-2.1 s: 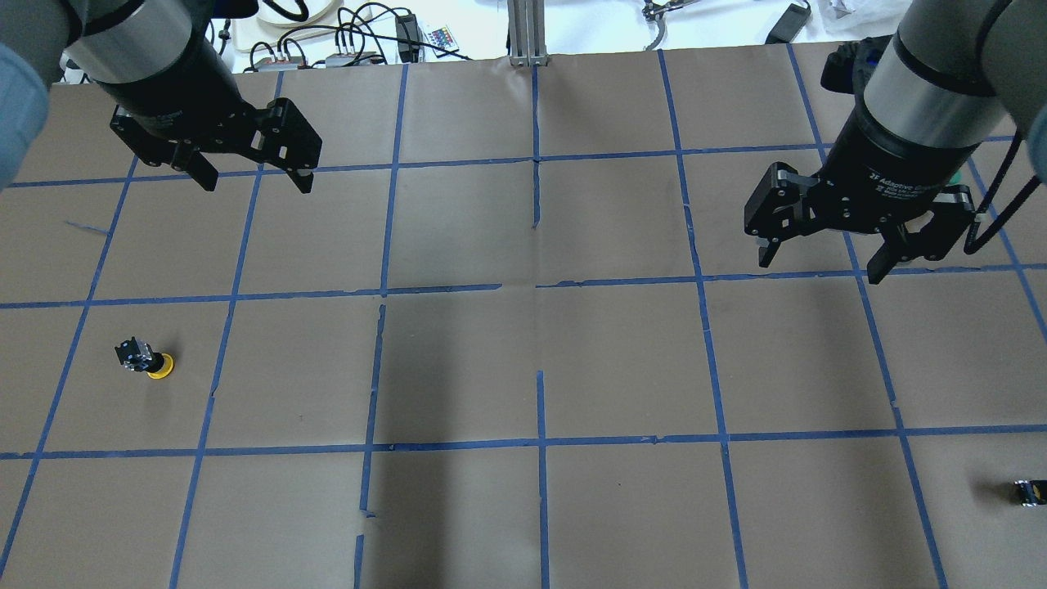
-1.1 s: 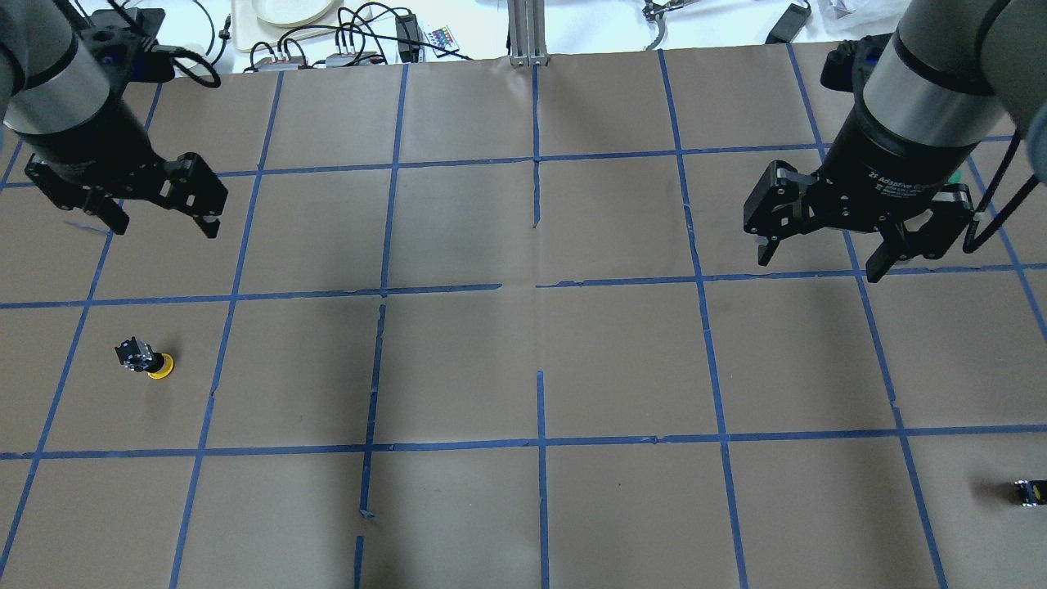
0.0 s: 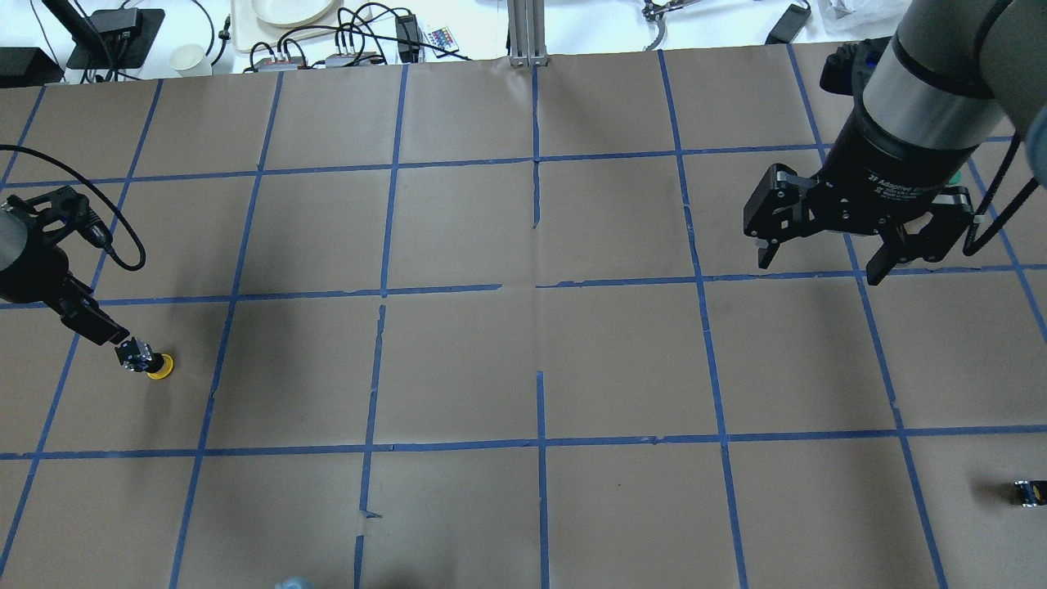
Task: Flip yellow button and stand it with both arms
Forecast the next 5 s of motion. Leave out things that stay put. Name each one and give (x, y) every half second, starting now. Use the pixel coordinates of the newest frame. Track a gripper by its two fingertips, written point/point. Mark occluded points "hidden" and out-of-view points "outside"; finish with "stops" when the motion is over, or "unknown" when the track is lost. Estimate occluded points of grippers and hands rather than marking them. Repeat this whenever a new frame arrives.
yellow push button: (146, 358) (146, 358) (146, 358) (146, 360) (148, 353) (181, 320) (301, 228) (437, 138) (478, 77) (490, 31) (495, 9)
robot's left gripper: (85, 298)/(121, 336) (107, 315)/(131, 359) (122, 326)/(144, 373) (123, 331)/(141, 372) (125, 339)/(134, 361) (146, 314)/(157, 331) (274, 219)/(291, 221) (418, 143)/(433, 125) (466, 94)/(471, 61) (473, 45)/outside (469, 25)/outside
robot's right gripper: (767, 262)/(866, 277) (767, 262)/(866, 277) (767, 262)/(866, 277) (765, 265)/(864, 280) (751, 260)/(847, 280) (666, 218)/(742, 278) (619, 191)/(668, 276) (632, 104)/(652, 197) (632, 53)/(637, 144) (601, 31)/(603, 126) outside/(580, 97)

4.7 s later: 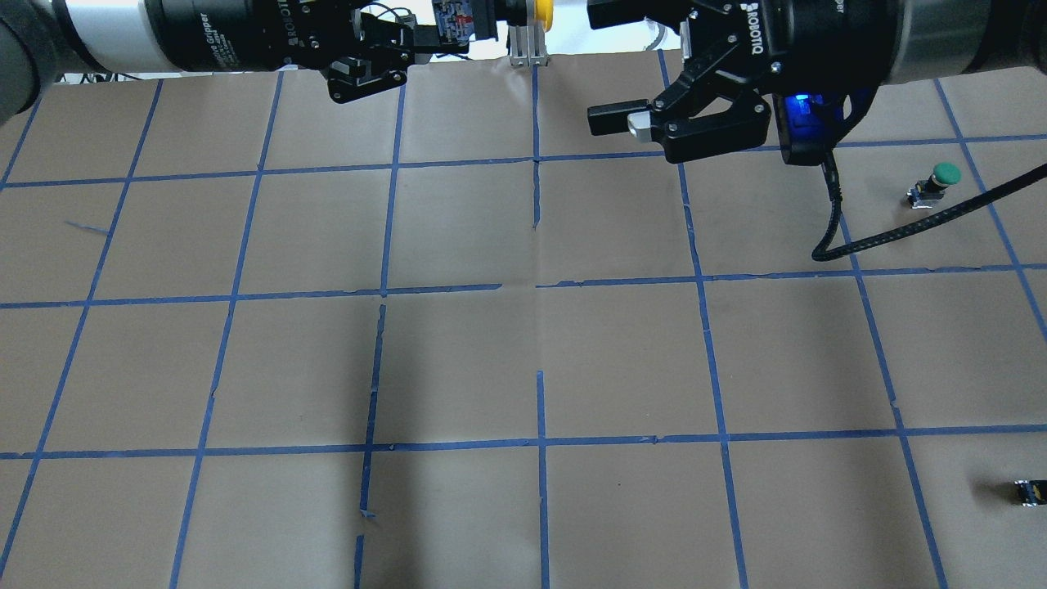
robot's left gripper: (471, 37)/outside (471, 20)/outside (476, 4)/outside outside outside outside outside outside (479, 8)/outside (460, 42)/outside (427, 116)/(454, 36)
robot's right gripper: (586, 25)/(588, 122) outside/(577, 72) outside/(555, 55) outside/(551, 40) outside/(547, 20) outside/(541, 16) outside/(525, 21) outside outside outside outside

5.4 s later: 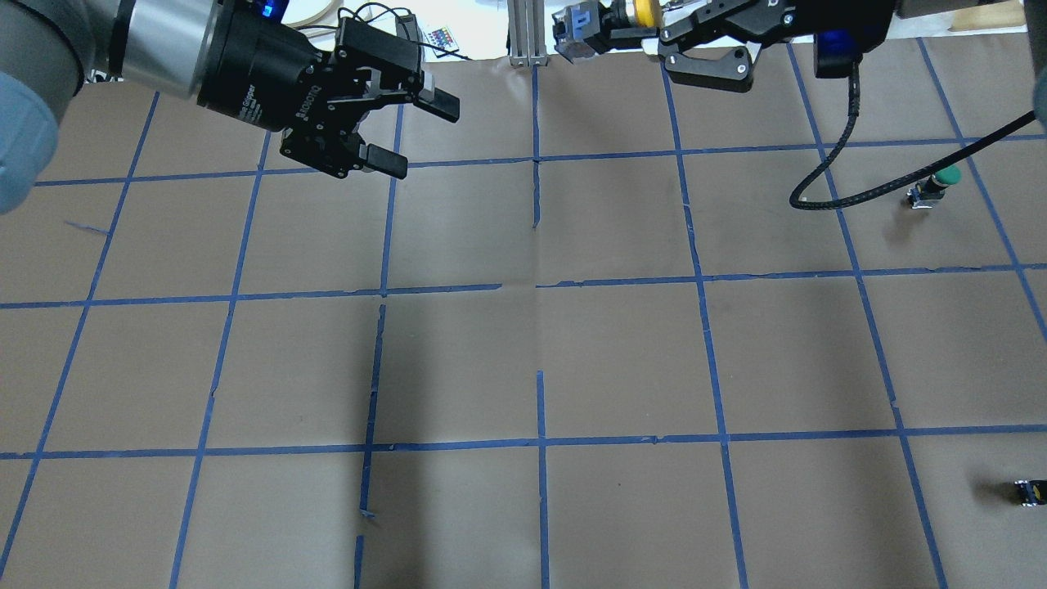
yellow push button: (605, 21) (672, 132) (785, 227) (865, 236) (924, 245) (967, 268) (987, 286) (984, 300) (975, 308) stops
robot's left gripper: (408, 168)/(456, 116) (323, 215)/(392, 206) (240, 202)/(319, 211) (240, 191)/(321, 201) (247, 195)/(328, 198) stops
robot's right gripper: (608, 1)/(609, 46) (659, 124)/(676, 156) (770, 227)/(800, 230) (867, 240)/(888, 224) (932, 259)/(942, 236) (982, 284)/(984, 259) (999, 299)/(998, 275) (996, 312)/(994, 289) (986, 320)/(984, 298) (985, 323)/(983, 300) (986, 329)/(983, 296)

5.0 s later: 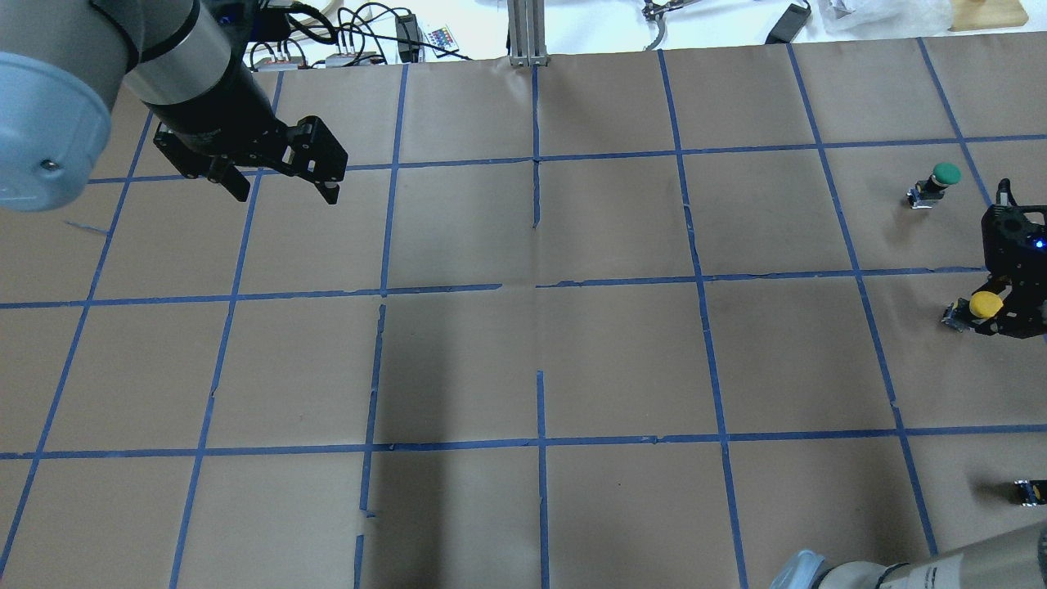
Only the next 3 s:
robot's right gripper: (986, 328)/(982, 297) (997, 325)/(996, 279) (1012, 313)/(1021, 264) (933, 295)/(967, 247) (843, 271)/(896, 229) (771, 241)/(855, 229) (749, 228)/(840, 235)

